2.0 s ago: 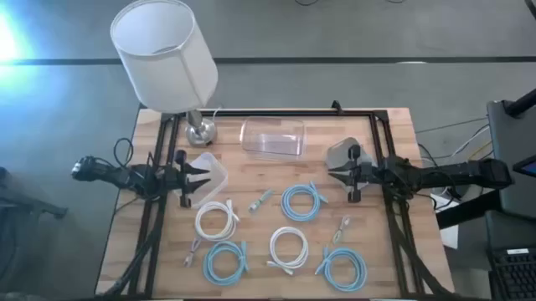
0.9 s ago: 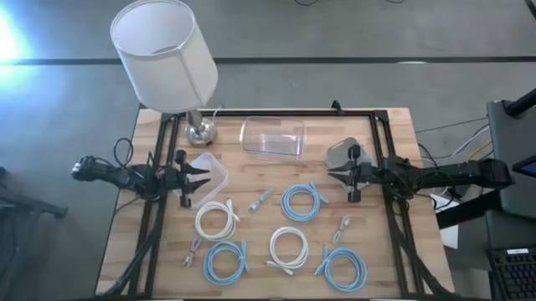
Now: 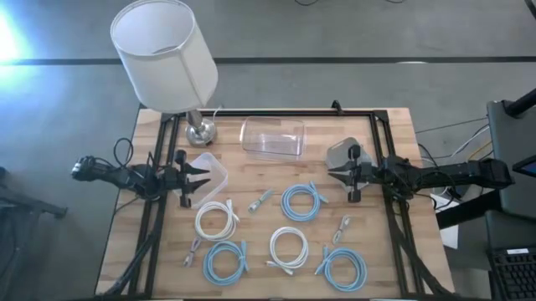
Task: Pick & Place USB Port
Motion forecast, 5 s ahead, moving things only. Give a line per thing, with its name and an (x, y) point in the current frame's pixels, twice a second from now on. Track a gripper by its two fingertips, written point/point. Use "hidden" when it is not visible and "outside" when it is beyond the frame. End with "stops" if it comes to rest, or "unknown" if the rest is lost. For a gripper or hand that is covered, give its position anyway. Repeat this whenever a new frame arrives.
robot's right gripper: (328, 173)/(328, 171) (328, 173)/(328, 171) (328, 173)/(328, 171) (328, 173)/(328, 171) (328, 173)/(328, 171) (328, 173)/(328, 171) (328, 173)/(328, 171) (328, 173)/(328, 171) (330, 170)/(330, 168) (335, 160)/(335, 157) (300, 168)/(301, 162)

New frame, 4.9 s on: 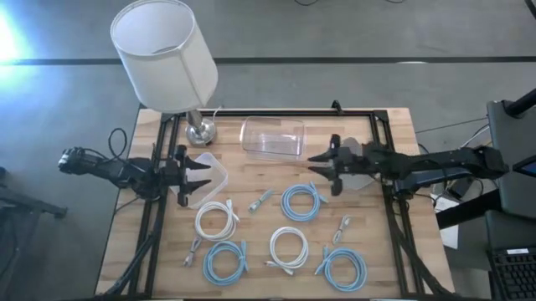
coiled blue cable: (225, 263) (225, 263) (225, 263) (225, 263) (225, 263) (225, 264) (230, 248) (224, 206) (202, 173) stops
robot's left gripper: (214, 170)/(214, 183) (223, 186)/(221, 198) (229, 216)/(225, 228) (235, 237)/(231, 248) (236, 242)/(233, 253) (233, 246)/(232, 250) (240, 237)/(239, 241) (218, 186)/(219, 190) (190, 161)/(193, 164) stops
robot's right gripper: (306, 167)/(306, 160) (292, 176)/(293, 170) (289, 177)/(289, 171) (289, 177)/(289, 172) (289, 177)/(289, 173) (289, 182)/(289, 178) stops

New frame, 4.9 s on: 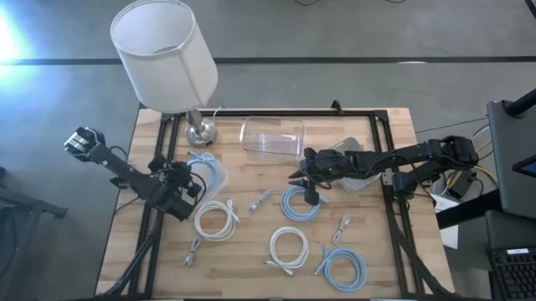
coiled blue cable: (302, 201) (302, 201) (302, 201) (302, 201) (302, 201) (302, 202) (301, 203) (301, 204) (301, 205) (286, 201) (273, 197)
robot's left gripper: (187, 163)/(190, 165) (185, 160)/(192, 165) (192, 158)/(199, 164) (220, 171)/(225, 180) (238, 193)/(239, 203) (241, 196)/(243, 205) (241, 196)/(242, 205) (241, 196)/(242, 205) (241, 196)/(242, 205) (240, 196)/(243, 205) (249, 183)/(252, 191)
robot's right gripper: (289, 182)/(289, 179) (289, 183)/(289, 179) (289, 183)/(289, 179) (290, 194)/(290, 189) (301, 191)/(303, 185) (301, 193)/(303, 188) (297, 193)/(299, 188) (300, 194)/(302, 187) (302, 195)/(303, 189) (296, 197)/(296, 196) (278, 180)/(278, 179)

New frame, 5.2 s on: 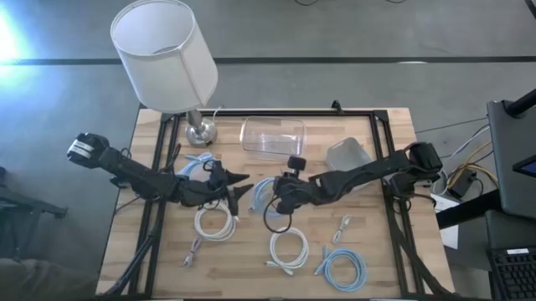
coiled blue cable: (271, 197) (265, 200) (263, 201) (263, 201) (263, 201) (250, 190) (226, 174) (204, 172) (203, 178) stops
robot's left gripper: (249, 176)/(253, 184) (255, 184)/(258, 192) (250, 184)/(254, 192) (252, 188)/(254, 192) (252, 191)/(253, 192) (243, 181)/(244, 183) (212, 162)/(213, 164) (191, 161)/(192, 162) (190, 174)/(192, 176) (189, 176)/(191, 178) (189, 166)/(194, 172)
robot's right gripper: (275, 180)/(275, 179) (265, 183)/(265, 182) (264, 187)/(264, 186) (261, 188)/(261, 187) (262, 193)/(263, 185) (269, 199)/(269, 190) (270, 204)/(271, 194) stops

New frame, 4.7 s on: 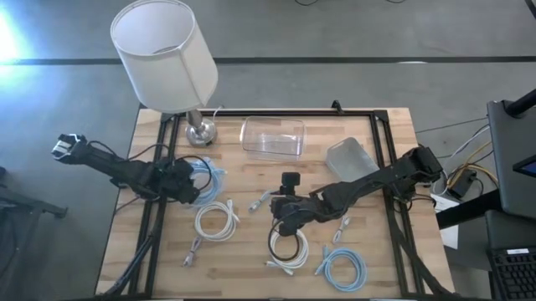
coiled blue cable: (343, 268) (343, 268) (343, 268) (343, 268) (343, 268) (340, 270) (336, 271) (332, 273) (317, 261) (295, 221) (286, 210)
robot's left gripper: (190, 175)/(193, 179) (190, 162)/(195, 168) (222, 170)/(225, 177) (231, 174)/(233, 182) (235, 172)/(238, 180) (235, 171)/(238, 180) (235, 171)/(238, 180) (235, 171)/(238, 180) (236, 171)/(238, 179) (246, 187)/(247, 196) (260, 196)/(261, 204)
robot's right gripper: (270, 204)/(271, 194) (271, 204)/(271, 195) (292, 217)/(293, 208) (320, 249)/(323, 241) (342, 256)/(346, 248) (346, 264)/(349, 256) (345, 260)/(349, 252) (339, 257)/(339, 257) (325, 241)/(325, 241) (304, 203)/(304, 203) (293, 187)/(293, 187)

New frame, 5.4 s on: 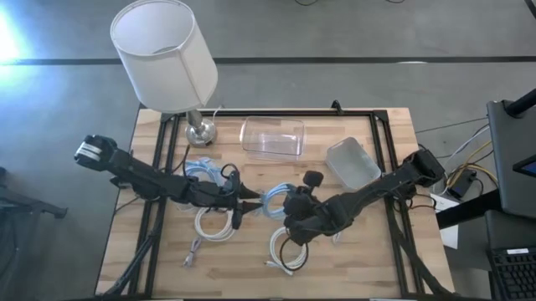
coiled blue cable: (279, 201) (274, 198) (270, 194) (265, 191) (237, 186) (209, 181) (199, 177) stops
robot's left gripper: (261, 196)/(262, 203) (263, 193)/(265, 200) (263, 194)/(263, 197) (255, 187)/(256, 190) (233, 179)/(234, 182) (200, 176)/(201, 178) (186, 176)/(187, 178) (186, 180)/(188, 183) (185, 175)/(189, 182) (185, 157)/(190, 164) (212, 171)/(215, 179)
robot's right gripper: (287, 186)/(287, 186) (283, 186)/(283, 186) (280, 192)/(282, 188) (279, 200)/(283, 191) (279, 200)/(283, 191) (279, 200)/(283, 191) (279, 200)/(283, 191) (280, 200)/(284, 191) (281, 200)/(284, 191) (281, 200)/(284, 191) (281, 218)/(284, 208)

